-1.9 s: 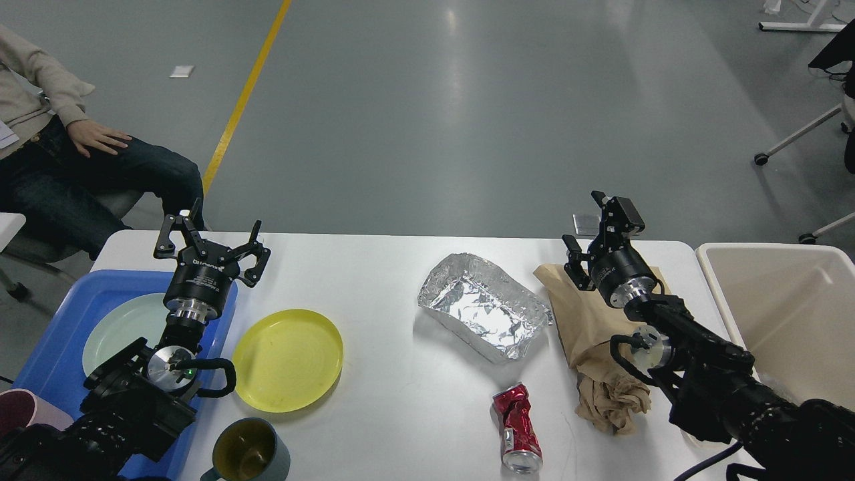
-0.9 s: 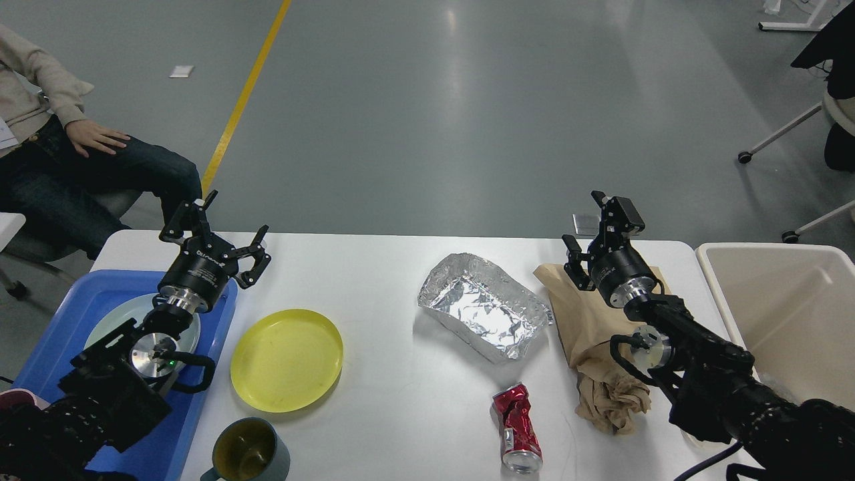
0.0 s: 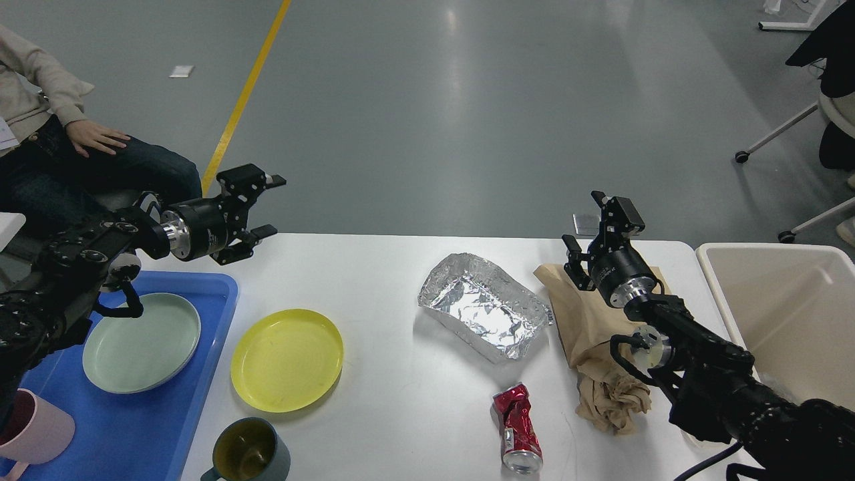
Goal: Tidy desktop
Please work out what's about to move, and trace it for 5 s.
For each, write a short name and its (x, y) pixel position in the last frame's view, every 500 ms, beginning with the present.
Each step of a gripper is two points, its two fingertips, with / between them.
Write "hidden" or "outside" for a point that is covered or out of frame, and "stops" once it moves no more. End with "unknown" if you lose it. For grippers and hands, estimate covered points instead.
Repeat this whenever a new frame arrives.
dark green mug: (250, 453) (250, 453) (250, 453) (250, 453) (250, 453) (248, 453) (278, 424) (307, 395) (266, 361) (168, 376) (131, 426)
robot's left gripper: (279, 174)/(273, 219) (299, 274)/(256, 294) (283, 313)/(229, 317) (278, 401)/(219, 395) (245, 432)/(186, 418) (242, 429)/(187, 414) (234, 453)/(230, 452) (278, 438)/(278, 438) (232, 343)/(232, 343) (106, 394)/(106, 394) (101, 438)/(101, 438)

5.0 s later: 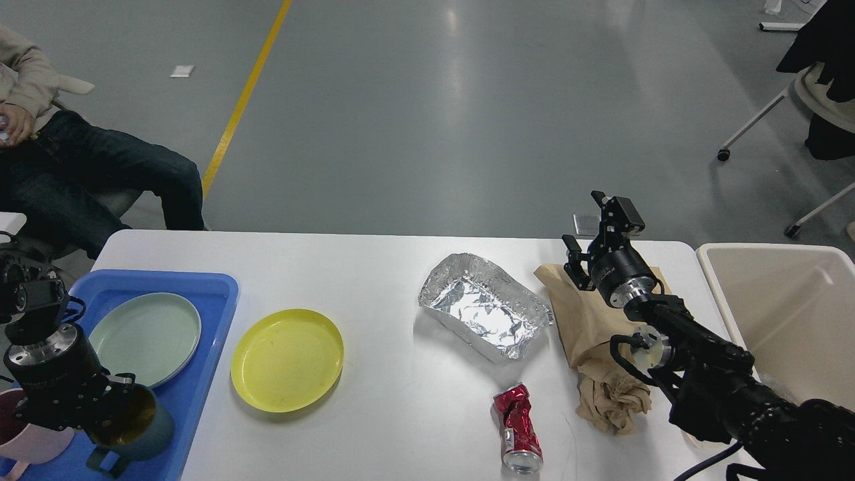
yellow plate: (287, 359) (287, 359) (287, 359) (287, 359) (287, 359) (287, 359) (287, 359) (287, 359) (294, 388) (298, 401) (306, 381)
robot's left gripper: (100, 437)/(100, 437) (107, 451)/(100, 452) (125, 444)/(73, 454) (133, 407)/(67, 415) (180, 322)/(118, 317) (247, 341)/(194, 338) (265, 383)/(215, 390) (260, 393)/(220, 401) (250, 411)/(236, 415) (240, 418)/(240, 418) (254, 377)/(254, 377)

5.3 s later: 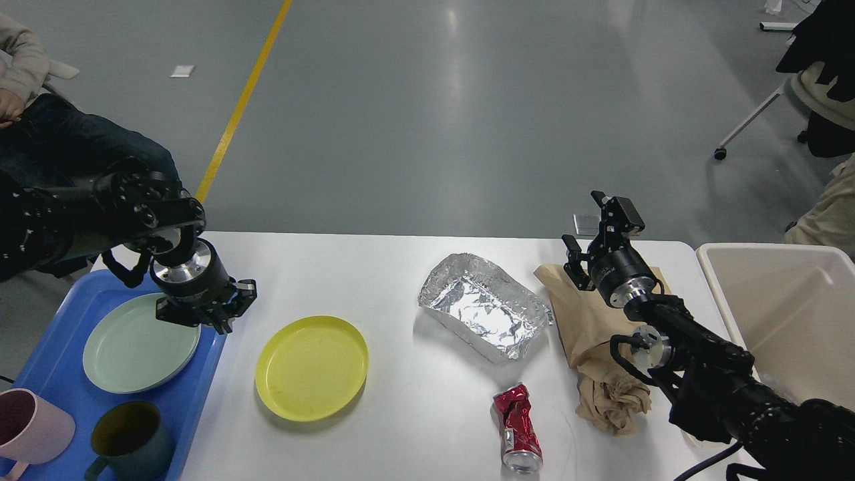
yellow plate: (311, 369) (318, 365) (318, 366) (317, 366) (317, 366) (317, 366) (317, 366) (327, 360) (319, 333) (231, 295) (164, 297)
robot's left gripper: (225, 331)/(225, 331) (201, 326)/(194, 328) (231, 280)/(169, 282) (228, 279)/(162, 275) (275, 315)/(220, 316) (287, 354)/(236, 359) (279, 371)/(261, 374) (271, 386)/(271, 386) (273, 338)/(273, 338) (191, 296)/(191, 296) (88, 340)/(88, 340)

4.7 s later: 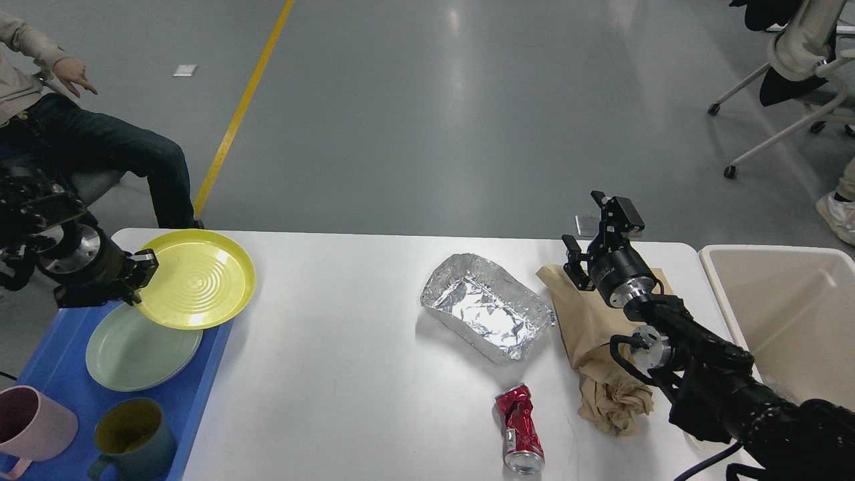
yellow plate: (192, 279) (142, 310) (140, 332) (146, 338) stops
robot's left gripper: (125, 303)/(125, 303) (61, 341)/(61, 341) (86, 349)/(65, 360) (94, 305)/(39, 338) (163, 268)/(128, 310) (200, 174)/(226, 221) (90, 141)/(151, 167) (84, 140)/(146, 165) (94, 140)/(155, 165) (231, 173)/(278, 201) (244, 193)/(292, 219)

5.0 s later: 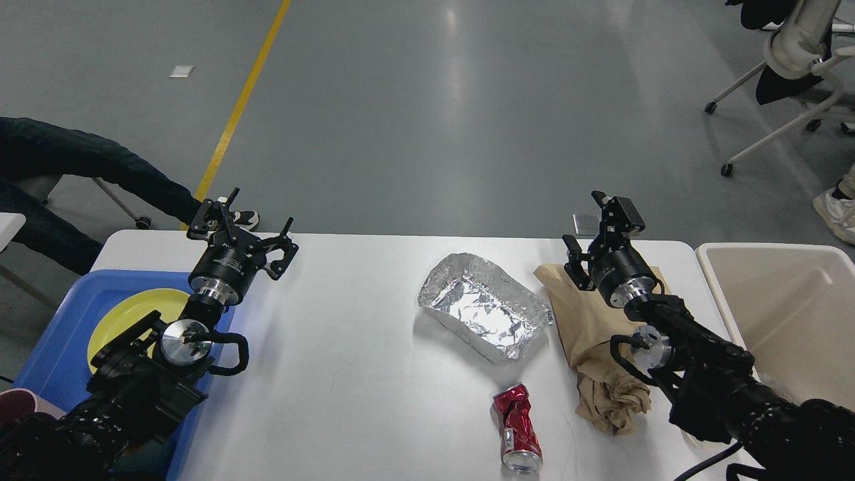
robot's right gripper: (592, 190)/(566, 230) (592, 190)/(566, 230) (592, 190)/(566, 230) (627, 153)/(600, 195) (717, 118)/(684, 163) (758, 137)/(726, 182) (715, 148)/(693, 193) (632, 173)/(666, 204) (608, 245)/(663, 243) (583, 292)/(639, 288) (559, 318)/(609, 315)

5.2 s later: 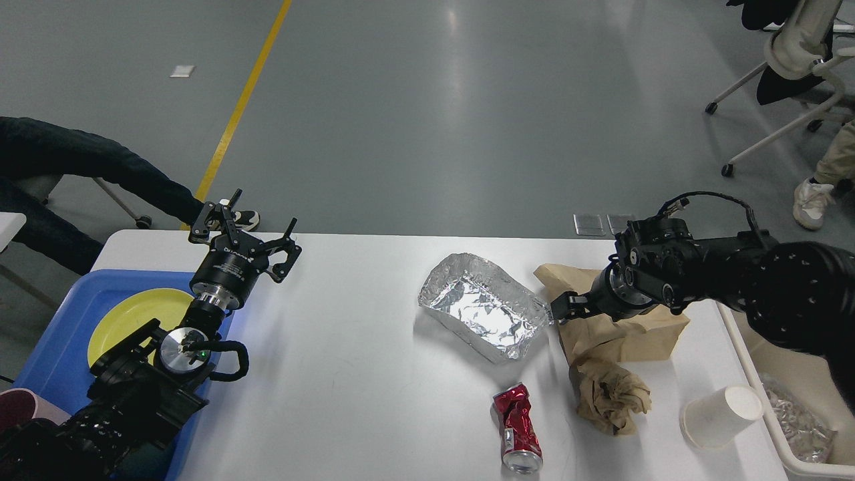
flat brown paper bag: (612, 313) (619, 304) (656, 248) (716, 165) (755, 198) (781, 349) (778, 387) stops
robot's right gripper: (568, 320)/(601, 317) (591, 306)/(591, 306) (640, 230)/(640, 230) (701, 119)/(701, 119) (818, 159)/(818, 159) (839, 247)/outside (736, 225)/(792, 245) (589, 185)/(649, 189) (539, 300)/(588, 311) (514, 325)/(559, 338) (520, 326)/(532, 329)

